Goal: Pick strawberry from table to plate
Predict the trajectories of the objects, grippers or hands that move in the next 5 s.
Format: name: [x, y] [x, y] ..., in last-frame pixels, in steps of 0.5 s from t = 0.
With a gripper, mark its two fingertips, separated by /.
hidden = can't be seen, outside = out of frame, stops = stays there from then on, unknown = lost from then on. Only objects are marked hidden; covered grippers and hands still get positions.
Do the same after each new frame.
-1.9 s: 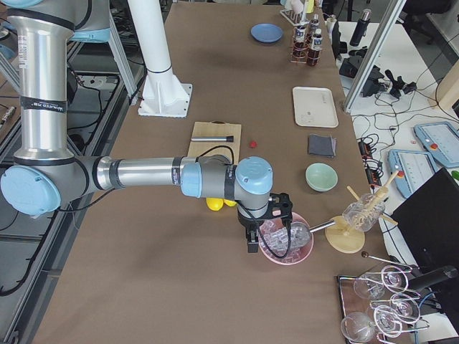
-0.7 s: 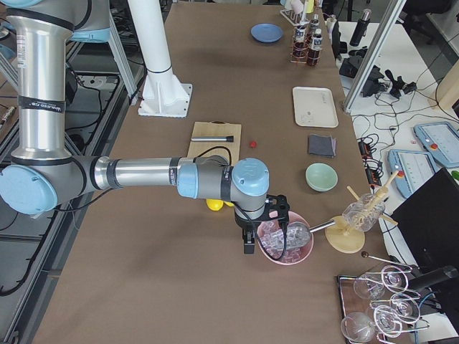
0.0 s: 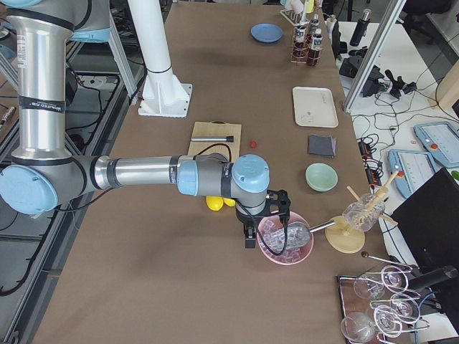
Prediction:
blue plate: [267, 32] [267, 32] [267, 32] [267, 32] [267, 32] [267, 32] [267, 32] [267, 32] [269, 31] [272, 30] [269, 43]
robot's left gripper: outside outside/[256, 2] [266, 11]/[263, 16] [268, 19]/[265, 25] [266, 23]/[263, 28] [267, 24]/[264, 29] [266, 24]/[264, 29] [265, 25]/[264, 29] [266, 26]/[265, 27] [270, 21]/[270, 21] [269, 30]/[269, 30]
robot's right gripper: [249, 215]/[250, 242] [251, 211]/[252, 238] [253, 200]/[254, 225] [256, 194]/[256, 219] [257, 193]/[257, 217] [257, 190]/[258, 214] [259, 186]/[259, 210] [259, 185]/[259, 208] [260, 182]/[260, 206] [270, 167]/[270, 188] [270, 144]/[270, 162]

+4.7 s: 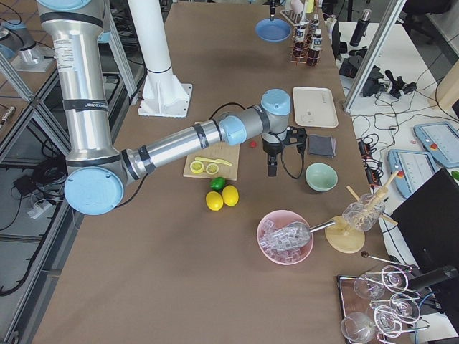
blue plate: [273, 29] [266, 53] [259, 73] [250, 85] [246, 92] stops
robot's left gripper: [271, 22]/[271, 22] [265, 40]/[266, 40] [254, 65]/[255, 66] [246, 77]/[246, 78] [243, 80]/[243, 81] [245, 73]/[246, 78] [257, 55]/[257, 61] [263, 37]/[262, 43] [263, 34]/[261, 41] stops
robot's right gripper: [272, 156]/[272, 176] [266, 139]/[265, 156] [253, 136]/[252, 150] [253, 138]/[253, 152] [254, 140]/[254, 149] [257, 133]/[257, 138] [257, 107]/[256, 112] [248, 92]/[248, 97] [246, 95]/[245, 99] [246, 95]/[245, 100] [254, 88]/[252, 100]

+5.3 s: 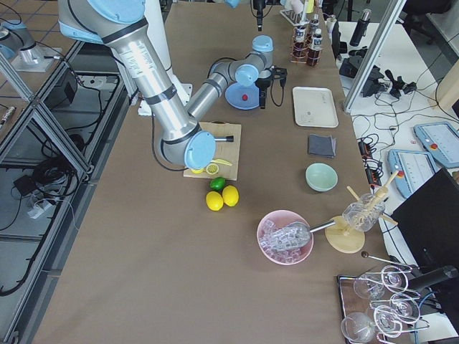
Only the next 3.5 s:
robot's left gripper: [260, 27]/[259, 32] [256, 16]/[254, 22] [254, 7]/[251, 13] [254, 7]/[252, 12] [254, 3]/[252, 9] stops
robot's right gripper: [264, 95]/[263, 109] [280, 138]/[285, 155] [288, 192]/[295, 214] [281, 203]/[286, 227] [274, 207]/[278, 231] [272, 208]/[276, 233] stops

